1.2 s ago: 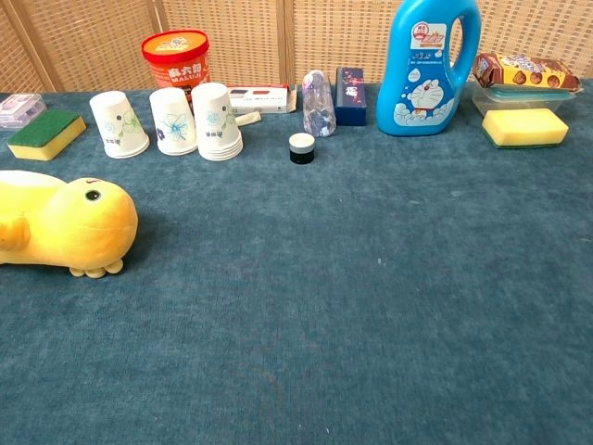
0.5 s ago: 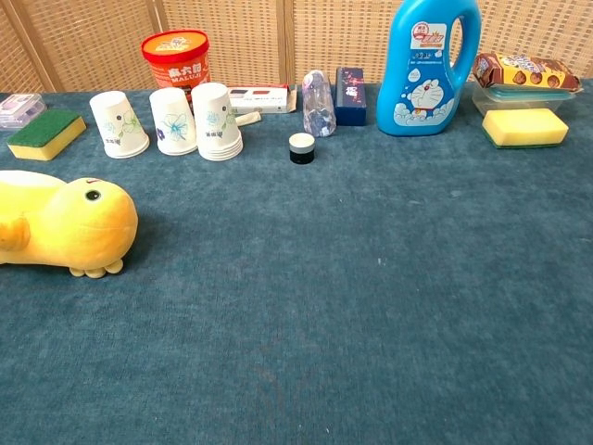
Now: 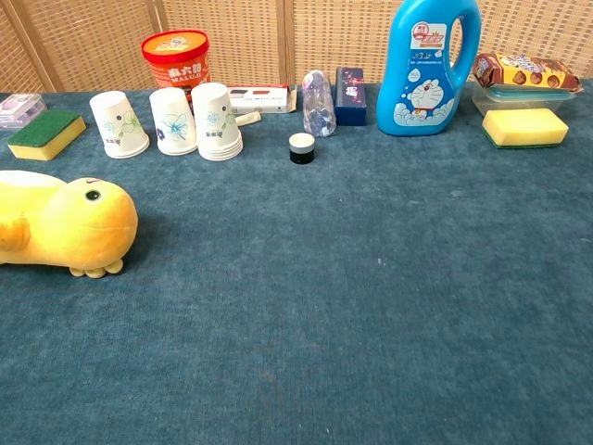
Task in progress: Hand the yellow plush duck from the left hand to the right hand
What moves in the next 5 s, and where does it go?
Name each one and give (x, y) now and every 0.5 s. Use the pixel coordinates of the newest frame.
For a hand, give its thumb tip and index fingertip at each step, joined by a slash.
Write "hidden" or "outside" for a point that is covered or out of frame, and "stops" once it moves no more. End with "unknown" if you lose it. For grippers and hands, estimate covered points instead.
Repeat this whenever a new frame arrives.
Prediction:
yellow plush duck: (46, 223) (46, 223) (48, 225) (100, 191) (203, 159) (306, 155) (366, 153) (410, 154) (424, 164) (441, 150) (469, 136)
left robot hand: outside (0, 246)/(29, 146) (0, 247)/(27, 184) (29, 222)/(75, 144) (129, 199)/(166, 116) (240, 198)/(260, 118) (296, 198)/(311, 118) (333, 195)/(347, 117) (330, 188)/(352, 110) (319, 184)/(340, 79) (185, 148)/(213, 28)
right robot hand: outside outside outside outside (574, 182)/(515, 52) (560, 182)/(500, 49) (520, 198)/(455, 58) (476, 208)/(417, 80) (443, 179)/(424, 123) (446, 163)/(435, 108) (465, 146)/(458, 91)

